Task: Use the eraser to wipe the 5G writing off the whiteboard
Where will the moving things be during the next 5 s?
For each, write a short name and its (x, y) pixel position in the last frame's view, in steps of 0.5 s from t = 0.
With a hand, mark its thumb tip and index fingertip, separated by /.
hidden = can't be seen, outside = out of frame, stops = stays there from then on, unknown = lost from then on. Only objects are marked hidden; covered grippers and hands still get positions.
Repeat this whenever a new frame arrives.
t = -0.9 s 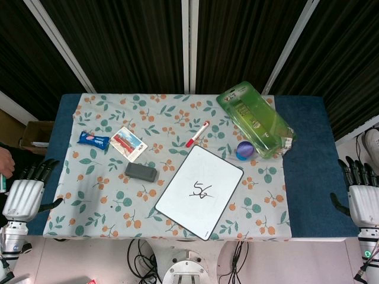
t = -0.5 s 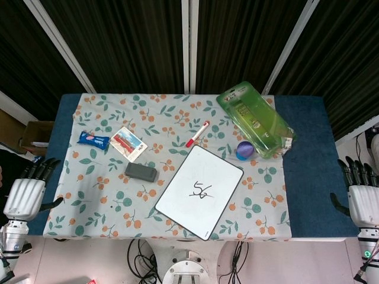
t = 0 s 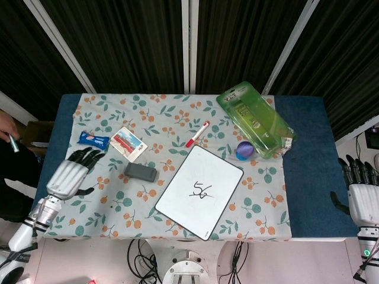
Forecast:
dark grey eraser: (141, 172) (141, 172) (141, 172) (141, 172) (141, 172) (140, 172) (145, 173) (168, 181) (183, 197) (191, 199) (195, 192)
left robot hand: (94, 189)/(105, 154) (126, 186)/(140, 158) (135, 184)/(146, 163) (139, 181)/(149, 164) (140, 180)/(148, 165) (140, 179)/(147, 165) (145, 180)/(152, 166) (167, 189)/(176, 175) (181, 204)/(192, 191) (189, 205)/(201, 193) (194, 198)/(205, 186)
right robot hand: (332, 192)/(339, 157) (338, 192)/(346, 159) (337, 192)/(345, 159) (338, 192)/(346, 159) (338, 192)/(346, 159) (338, 191)/(345, 158) (338, 191)/(346, 158) (339, 192)/(347, 159) (342, 192)/(351, 160) (345, 192)/(355, 160) (348, 193)/(358, 160)
human hand: (10, 141)/(18, 139) (8, 117)/(14, 114) (14, 136)/(21, 133) (5, 206)/(8, 200) (2, 206)/(11, 204) (4, 130)/(12, 129) (11, 121)/(16, 124) (16, 153)/(23, 152) (6, 186)/(12, 185) (4, 149)/(10, 150) (16, 138)/(22, 137)

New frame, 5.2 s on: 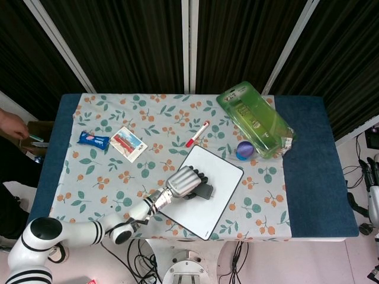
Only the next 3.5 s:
dark grey eraser: (197, 188) (196, 177) (200, 181) (203, 194) (189, 198) (152, 180) (122, 170) (119, 172)
left robot hand: (196, 195)/(206, 182) (195, 184)/(204, 171) (200, 188)/(209, 175) (202, 200)/(213, 188) (188, 204)/(199, 191) (152, 188)/(160, 173) (122, 178)/(130, 158) (111, 181)/(115, 149)
right robot hand: (349, 193)/(359, 160) (349, 192)/(360, 159) (349, 193)/(360, 160) (348, 193)/(359, 160) (347, 192)/(357, 159) (343, 192)/(352, 159) stops
human hand: (21, 138)/(27, 137) (9, 178)/(16, 177) (3, 177)/(9, 176) (2, 144)/(7, 145) (11, 133)/(25, 131) (10, 164)/(18, 162) (1, 201)/(6, 198) (1, 170)/(4, 164)

